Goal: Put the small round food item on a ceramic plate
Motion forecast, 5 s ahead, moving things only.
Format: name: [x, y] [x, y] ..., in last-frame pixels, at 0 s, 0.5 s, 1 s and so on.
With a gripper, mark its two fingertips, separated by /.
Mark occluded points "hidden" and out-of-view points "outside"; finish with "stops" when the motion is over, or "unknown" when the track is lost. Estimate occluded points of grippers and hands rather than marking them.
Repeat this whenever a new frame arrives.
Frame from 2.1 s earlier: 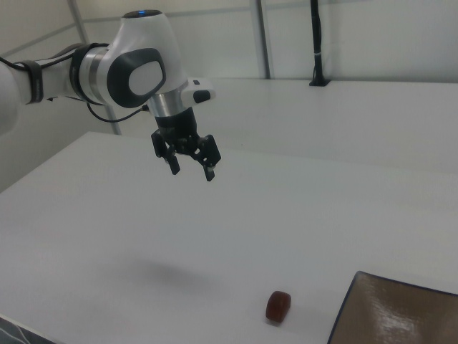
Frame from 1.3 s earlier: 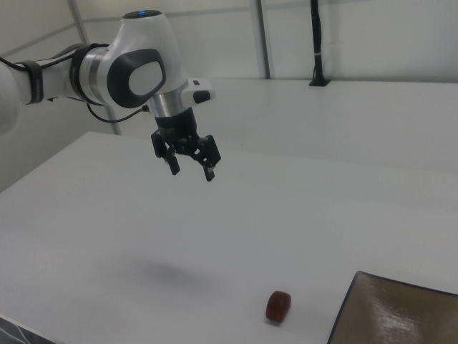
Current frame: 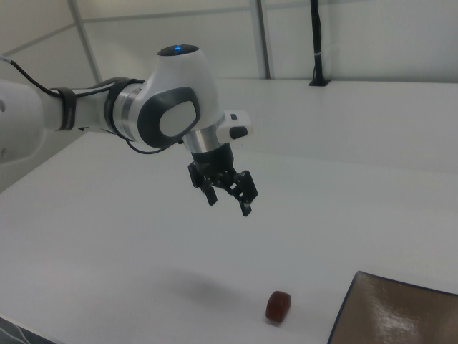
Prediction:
small reddish-brown food item: [278, 307] [278, 307] [278, 307] [278, 307] [277, 307] [275, 307] [278, 302] [283, 295] [302, 291] [329, 287] [369, 312]
gripper: [247, 213]/[216, 204] [268, 235]/[237, 224] [277, 266]/[245, 256] [286, 289]/[254, 277] [288, 298]/[257, 286] [285, 301]/[266, 295] [280, 302]/[275, 301] [287, 293]/[283, 292] [301, 274]/[297, 273] [333, 278]/[328, 278] [372, 302]/[367, 302]

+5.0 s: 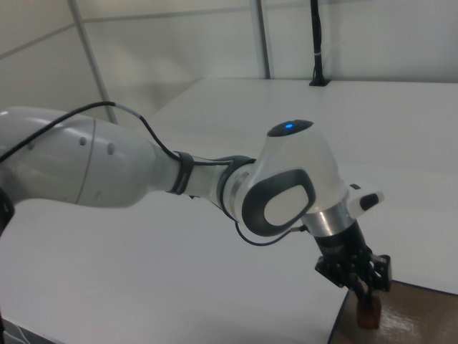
small reddish-brown food item: [369, 312] [385, 320] [402, 328] [414, 335] stops
gripper: [370, 301]/[365, 301] [400, 315]/[394, 314] [411, 319]/[400, 319] [430, 305]/[380, 303] [411, 282]/[361, 277] [322, 228]/[280, 217] [264, 198]/[231, 187] [226, 179]/[194, 170] [204, 168]/[171, 160] [202, 165]/[170, 157] [202, 165]/[169, 157]

